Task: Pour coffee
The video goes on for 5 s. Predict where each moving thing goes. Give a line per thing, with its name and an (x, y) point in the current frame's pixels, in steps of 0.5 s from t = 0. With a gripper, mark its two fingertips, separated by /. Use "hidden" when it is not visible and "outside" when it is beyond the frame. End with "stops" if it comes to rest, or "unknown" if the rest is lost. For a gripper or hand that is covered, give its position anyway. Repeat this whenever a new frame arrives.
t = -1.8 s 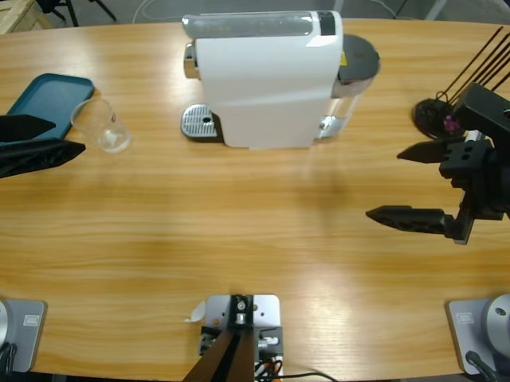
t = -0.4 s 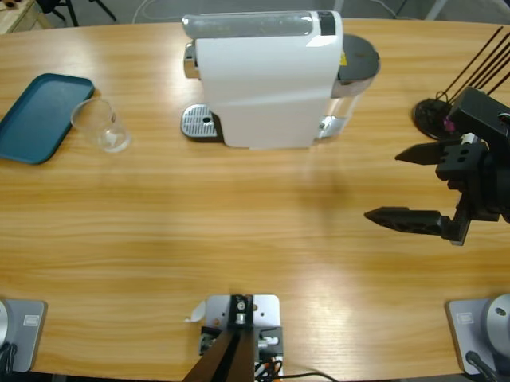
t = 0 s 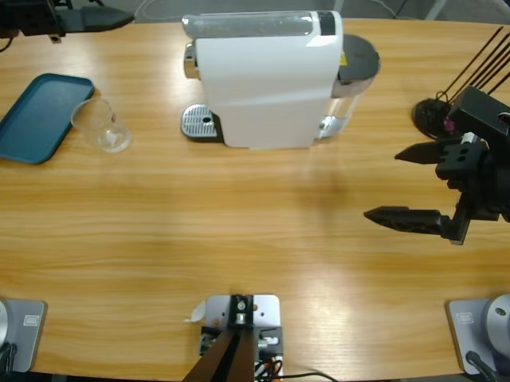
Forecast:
silver coffee machine lid: (247, 25) (247, 25) (247, 25) (247, 25) (247, 25) (247, 25) (247, 25) (247, 24) (255, 22) (288, 12) (308, 6)
robot's left gripper: (111, 18)/outside (135, 26)/outside (158, 31)/outside (159, 35)/outside (163, 19)/outside (167, 25)/outside (157, 29)/outside (169, 19)/(169, 19) (168, 20)/(168, 20) outside outside

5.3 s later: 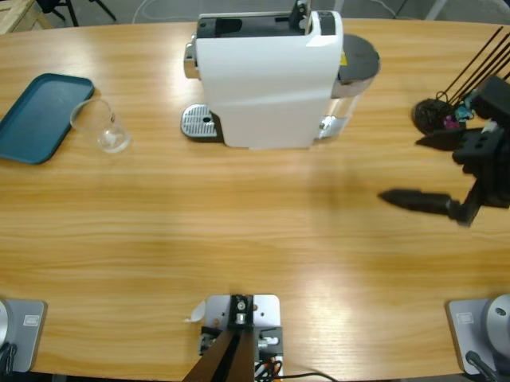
robot's left gripper: outside outside outside/(3, 131) outside/(8, 132) stops
robot's right gripper: (398, 197)/(434, 145) (470, 114)/outside (508, 100)/outside (480, 99)/outside (476, 99)/outside (467, 100)/(505, 107) (463, 102)/(498, 109) (474, 103)/(484, 105) (483, 106)/(483, 106) (494, 103)/(503, 105) (477, 100)/outside

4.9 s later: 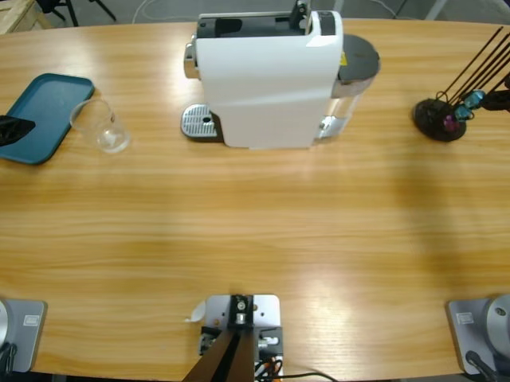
blue coffee capsule: (475, 99) (475, 99) (475, 99) hidden hidden hidden (475, 98) (475, 97) (476, 95) (500, 71) hidden
robot's right gripper: (481, 98)/outside (472, 99)/outside (474, 96)/(506, 103) (469, 93)/(501, 100) (470, 99)/(501, 106) (469, 99)/(500, 106) (470, 96)/(495, 102) (477, 101)/(480, 102) (481, 102)/(481, 102) outside outside

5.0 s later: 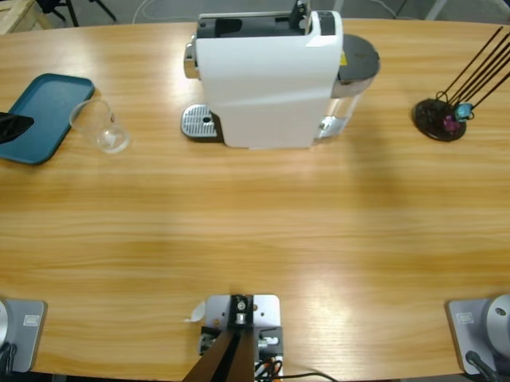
blue coffee capsule: hidden (338, 70) (197, 68) (198, 17) (212, 12) (215, 22) (220, 20) hidden hidden hidden hidden
robot's left gripper: outside/(6, 128) outside/(16, 144) outside/(6, 146) outside/(6, 146) outside/(6, 146) outside/(2, 145) outside/(2, 145) outside outside outside outside
robot's right gripper: outside (355, 68)/(355, 68) (216, 56)/(216, 56) (212, 9)/(212, 9) outside (226, 8)/(226, 8) (230, 10)/(230, 7) (229, 30)/outside (231, 16)/outside outside outside

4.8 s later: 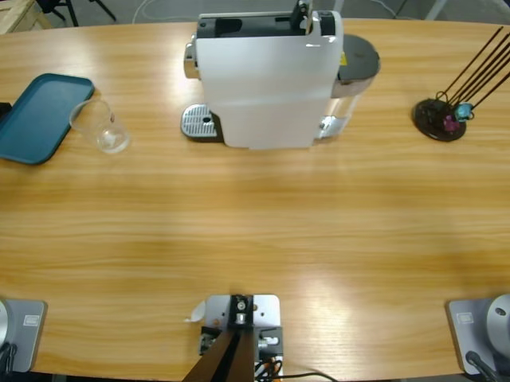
silver coffee machine lid: (310, 6) (310, 6) (303, 6) (292, 5) (266, 3) (249, 13) (246, 22) stops
robot's left gripper: outside outside outside outside outside outside outside outside outside (48, 133)/(86, 138) (63, 114)/(103, 115)
robot's right gripper: outside outside outside outside outside outside (206, 21)/(206, 21) (177, 47)/(235, 5) (347, 126)/(405, 59) (394, 210)/(435, 146) (390, 212)/(427, 151)

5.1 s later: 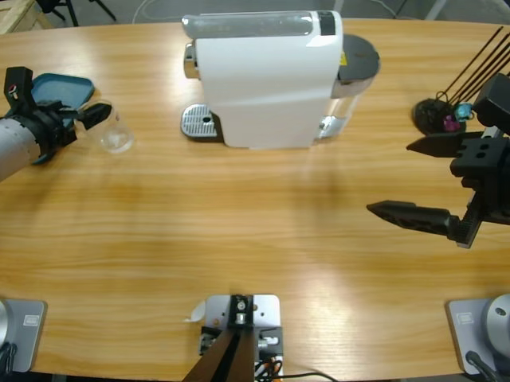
clear plastic cup: (104, 126) (104, 126) (104, 126) (105, 124) (110, 117) (115, 110) (134, 104) (160, 100) (181, 104) (185, 105) (186, 106)
robot's left gripper: (63, 112)/(103, 113) (43, 93)/(88, 95) (67, 111)/(109, 115) (76, 119)/(116, 121) (91, 120)/(111, 121) (113, 123)/(130, 127) (109, 54)/(126, 59) (154, 89)/(169, 101) (174, 90)/(189, 102) (172, 82)/(201, 106) (169, 87)/(197, 112)
robot's right gripper: (390, 210)/(427, 150) (385, 213)/(421, 154) (384, 217)/(419, 159) (384, 217)/(418, 159) (385, 213)/(419, 158) stops

